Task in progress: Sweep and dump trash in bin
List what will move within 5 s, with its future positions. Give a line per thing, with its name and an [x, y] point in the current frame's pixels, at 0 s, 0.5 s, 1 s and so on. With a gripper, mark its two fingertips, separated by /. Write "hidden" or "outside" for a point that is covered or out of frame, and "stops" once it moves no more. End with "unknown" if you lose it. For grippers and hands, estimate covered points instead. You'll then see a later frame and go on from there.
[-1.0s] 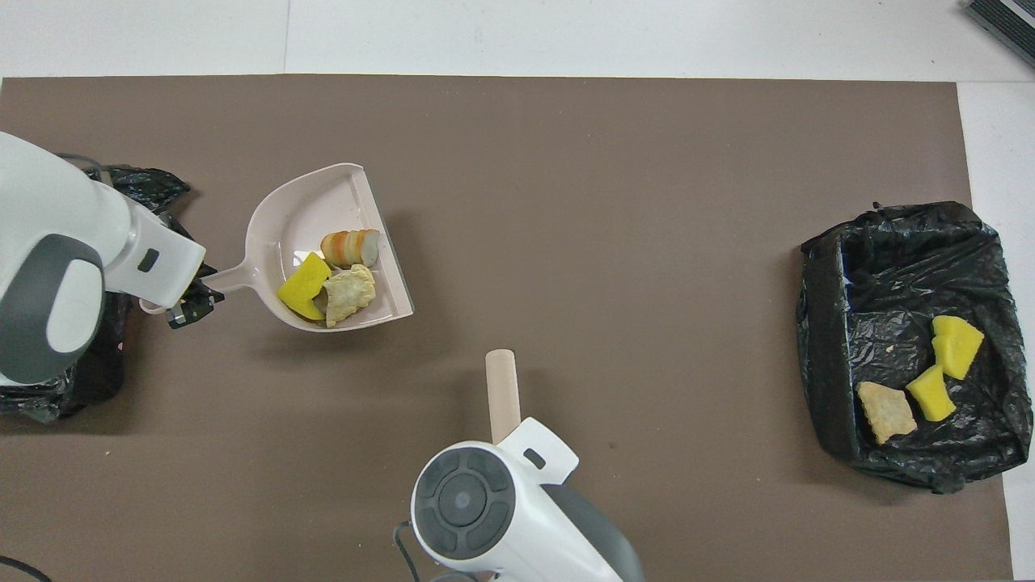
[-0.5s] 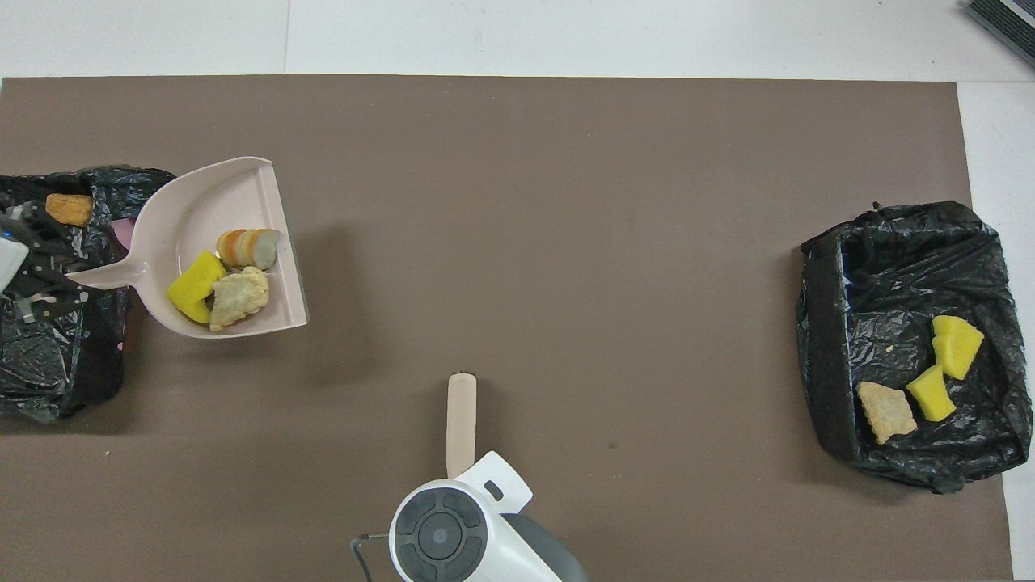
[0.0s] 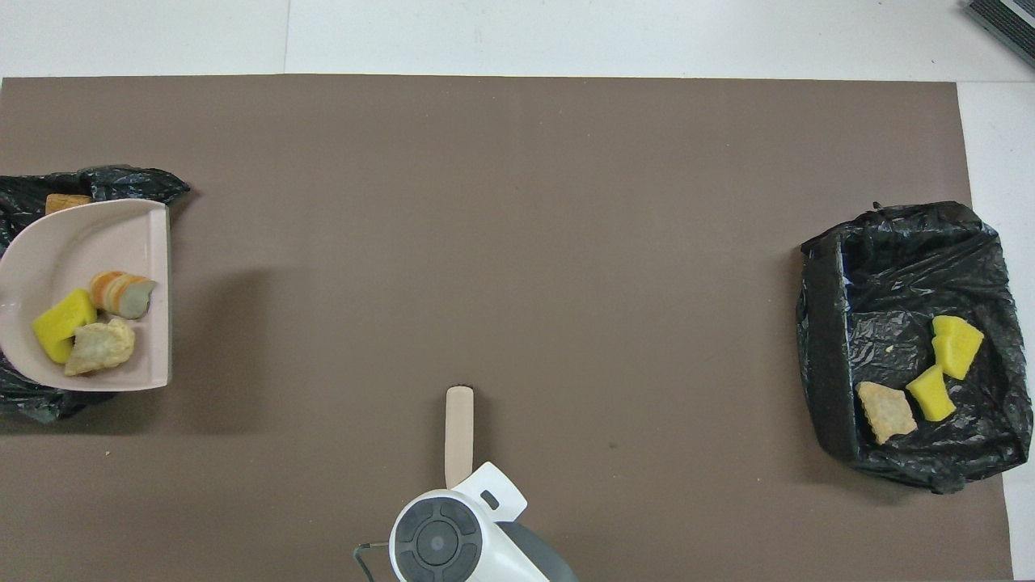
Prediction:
pale pink dustpan: [81, 294] hidden hidden hidden hidden [5, 352] hidden hidden hidden [105, 261] [239, 246]
yellow sponge piece: [63, 323] hidden hidden hidden hidden [16, 294] [12, 317] [5, 314] hidden hidden hidden
orange-striped bread piece: [123, 293] hidden hidden [18, 378] [26, 374] [31, 372] [31, 372] [31, 372] [31, 372] [31, 372] hidden
pale beige bread chunk: [100, 346] hidden hidden [52, 310] [52, 310] [52, 310] [52, 310] [52, 310] hidden [52, 310] hidden
robot's left gripper: outside outside outside outside outside outside outside outside outside outside [168, 331]/[144, 320]
robot's right gripper: [468, 541]/[450, 541] [474, 537]/[448, 537] [478, 492]/[434, 488] [662, 412]/[585, 394] [907, 332]/[804, 313] [998, 259]/[885, 245] [1002, 309]/[893, 291] [1005, 322]/[900, 301] [1012, 316]/[907, 294] outside/[940, 283] outside/[941, 287]

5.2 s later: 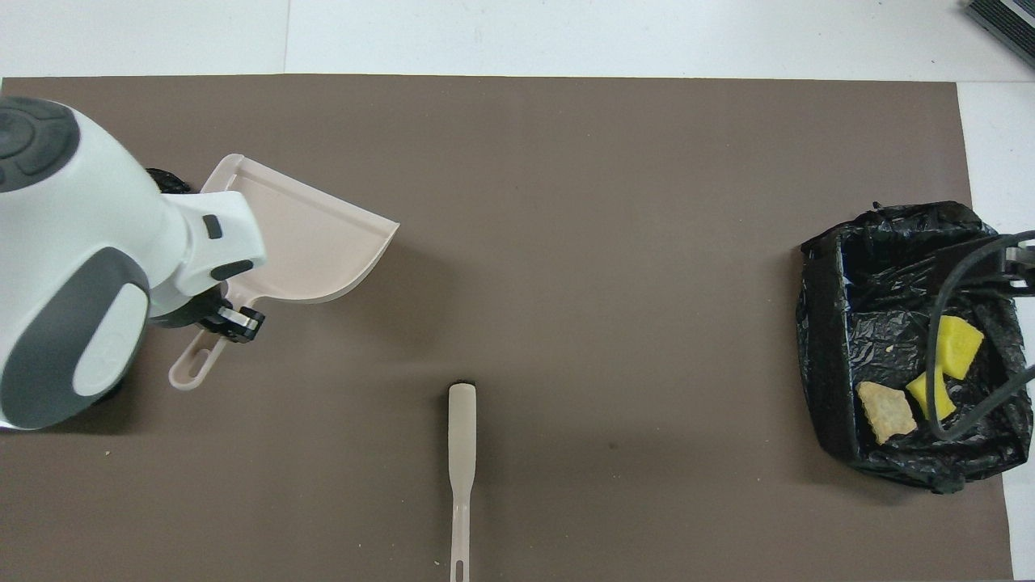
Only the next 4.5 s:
pale pink dustpan: [293, 244] [373, 227] [428, 230] [453, 239] stops
robot's left gripper: [234, 330]/[210, 320] [350, 314]/[327, 308] [445, 307]/[424, 304] [458, 309]/[426, 305] [434, 280]/[368, 279] [319, 222]/[249, 239] [178, 216]/[106, 234] [112, 243]/[30, 249] [129, 265]/[44, 265] [120, 271]/[32, 268]

